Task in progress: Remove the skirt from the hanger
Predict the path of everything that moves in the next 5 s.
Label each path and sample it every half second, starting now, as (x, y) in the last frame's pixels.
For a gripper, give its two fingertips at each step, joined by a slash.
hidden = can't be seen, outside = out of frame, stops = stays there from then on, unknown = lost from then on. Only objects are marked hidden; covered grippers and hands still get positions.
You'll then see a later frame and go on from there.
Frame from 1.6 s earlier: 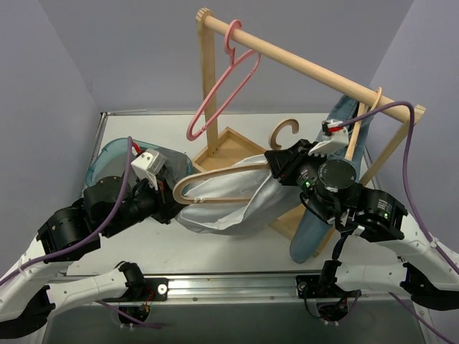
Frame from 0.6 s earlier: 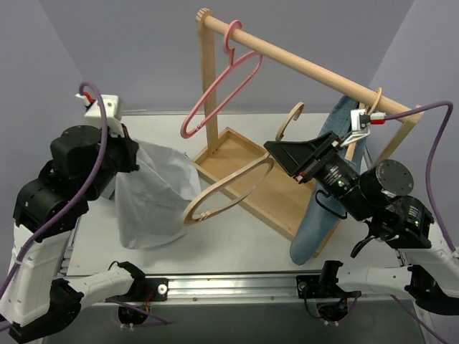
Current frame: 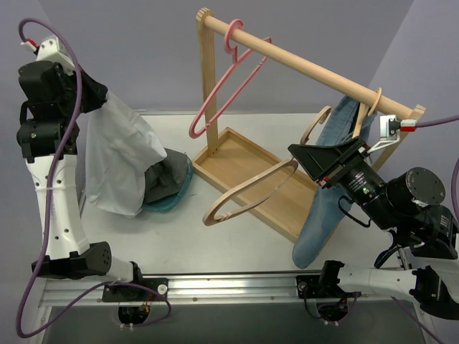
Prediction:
white skirt: (120, 154) (135, 163) (148, 170) stops
tan plastic hanger: (262, 181) (258, 183) (254, 185) (247, 188) (244, 188) (251, 190) (251, 156) (250, 120) (251, 90) (254, 92) (255, 94)
robot's left gripper: (103, 88)/(103, 87) (119, 87)/(119, 87) (147, 170)/(147, 170) (124, 161)/(141, 146) (165, 117)/(182, 121) (188, 162)/(196, 187) (198, 199)/(198, 200) (192, 153)/(193, 154) (207, 128)/(208, 129) (209, 135)/(210, 136) (207, 140)/(222, 149)
robot's right gripper: (289, 146)/(290, 146) (291, 147)/(292, 148) (275, 155)/(277, 155) (264, 160)/(266, 160) (257, 162)/(259, 162) (264, 164)/(266, 164) (268, 159)/(274, 159) (293, 154)/(311, 153) (328, 154)/(336, 150) (319, 129)/(333, 130) (354, 138)/(370, 145)

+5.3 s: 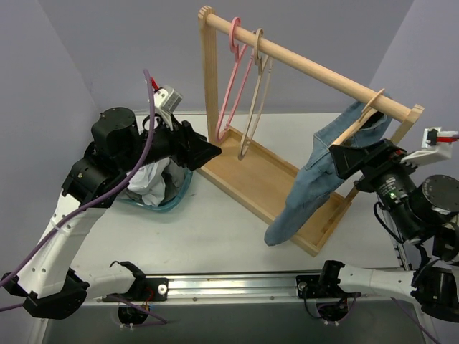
blue denim skirt: (323, 172) (318, 176) (351, 147) (334, 152) (331, 159) (326, 154) (337, 149) (318, 180) (299, 199) (297, 196) (296, 194)
cream arched hanger: (353, 131) (351, 133) (355, 125) (353, 125) (351, 120) (350, 120) (353, 117) (322, 159) (296, 185) (292, 182) (288, 181)
robot's left gripper: (206, 139)/(221, 149) (225, 152)/(236, 170) (261, 151)/(276, 176) (265, 159)/(281, 185) (271, 160)/(287, 186) (264, 156)/(282, 181) (261, 155)/(279, 180) (256, 135)/(274, 168) (261, 154)/(275, 181) (254, 173)/(270, 186) (272, 198)/(281, 203)
robot's right gripper: (331, 146)/(351, 152) (321, 134)/(335, 143) (321, 137)/(321, 137) (332, 139)/(332, 139) (328, 125)/(328, 125) (328, 120)/(328, 120) (326, 108)/(326, 108) (319, 105)/(319, 105) (317, 115)/(321, 119) (317, 136)/(328, 142) (327, 145)/(337, 151)

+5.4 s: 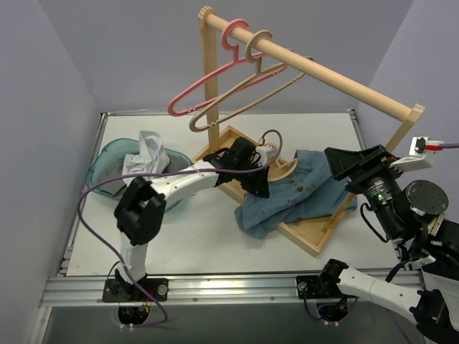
blue denim skirt: (296, 193) (288, 177) (279, 189) (271, 200) (267, 203) (264, 206) (259, 215) (256, 226) (263, 215) (264, 209) (266, 207)
cream arched hanger: (285, 179) (274, 160) (268, 169) (263, 177) (259, 179) (256, 182) (254, 188) (253, 189) (261, 187) (263, 185) (263, 184)
robot's left gripper: (267, 194)/(270, 195) (255, 182)/(257, 185) (242, 188)/(244, 191) (236, 195)/(239, 197) (234, 194)/(236, 196) (232, 197)/(235, 200) (232, 202)/(234, 205) (226, 202)/(232, 209) (216, 190)/(229, 212) (223, 198)/(234, 217) (230, 211)/(230, 212)
robot's right gripper: (327, 148)/(338, 154) (265, 154)/(284, 155) (259, 162)/(270, 161) (261, 157)/(271, 155) (260, 159)/(270, 157) (258, 160)/(268, 157) (246, 166)/(255, 162) (243, 167)/(246, 166) (264, 176)/(267, 175) (263, 174)/(265, 173) (266, 172)/(269, 171)

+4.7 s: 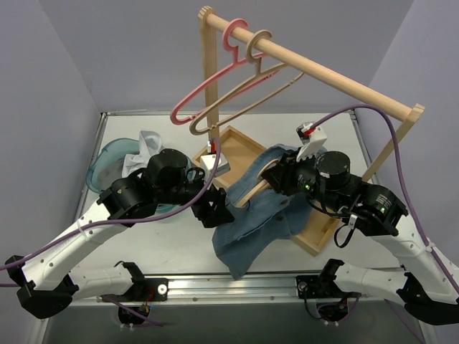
blue denim skirt: (263, 209) (267, 206) (267, 209) (267, 210) (267, 215) (264, 216) (233, 203) (175, 170) (147, 150) (127, 136) (116, 131)
cream arched hanger: (263, 184) (264, 183) (270, 180) (277, 180) (285, 187) (283, 194) (283, 185) (295, 183) (298, 184) (295, 186) (293, 188)
robot's left gripper: (223, 200)/(234, 219) (230, 211)/(230, 211) (227, 208)/(227, 209) (220, 211)/(220, 212) (213, 226)/(213, 227) (220, 227)/(220, 227) (210, 168)/(210, 168) (132, 115)/(133, 115) (95, 89)/(95, 89) (73, 66)/(73, 65) (67, 59)/(67, 59)
robot's right gripper: (264, 171)/(266, 171) (267, 171)/(270, 171) (283, 159)/(285, 160) (300, 155)/(303, 156) (314, 151)/(315, 152) (300, 149)/(301, 149) (277, 145)/(278, 145) (310, 139)/(310, 139) (302, 143)/(303, 143) (295, 145)/(296, 145) (294, 148)/(294, 148)

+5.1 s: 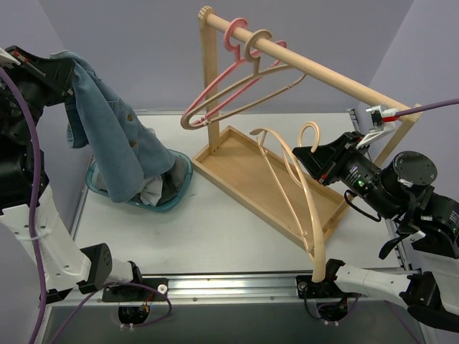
blue denim skirt: (116, 131) (132, 156) (140, 175) (145, 179) (142, 183) stops
cream arched hanger: (293, 188) (292, 190) (289, 196) (286, 198) (279, 199) (273, 195) (273, 193) (274, 190) (254, 170) (262, 137) (279, 105)
robot's left gripper: (66, 60)/(67, 60) (97, 90)/(97, 90) (134, 150)/(134, 149) (148, 158)/(148, 157) (137, 160)/(154, 147) (161, 110)/(188, 107) (257, 178)/(280, 205) (249, 196)/(273, 217) (238, 189)/(244, 193) (247, 156)/(253, 159) (265, 128)/(271, 130)
robot's right gripper: (294, 148)/(294, 148) (292, 151)/(293, 151) (289, 155)/(290, 155) (285, 158)/(286, 158) (276, 160)/(276, 160) (272, 157)/(272, 157) (282, 151)/(282, 152) (284, 151)/(285, 151) (278, 149)/(302, 156) (333, 166)/(333, 166) (325, 169)/(325, 169)

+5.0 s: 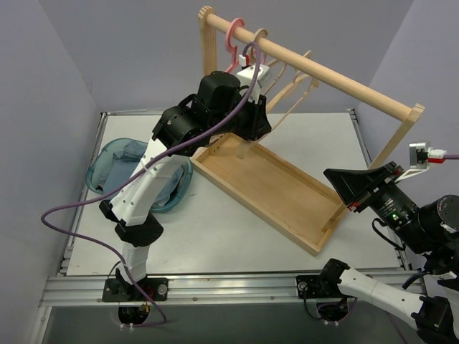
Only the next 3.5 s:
cream arched hanger: (279, 105) (278, 89) (271, 102) (282, 103) (274, 104) stops
robot's left gripper: (264, 126)/(270, 129) (263, 113)/(268, 115) (249, 125)/(254, 127) (225, 157)/(245, 169) (195, 187)/(212, 200) (192, 214)/(203, 224) (191, 230)/(194, 238) (206, 239)/(204, 242)
robot's right gripper: (325, 169)/(325, 169) (315, 169)/(315, 169) (306, 171)/(313, 169) (280, 187)/(304, 184) (281, 201)/(303, 198) (284, 214)/(302, 211) (285, 217)/(298, 213) (272, 218)/(286, 215)

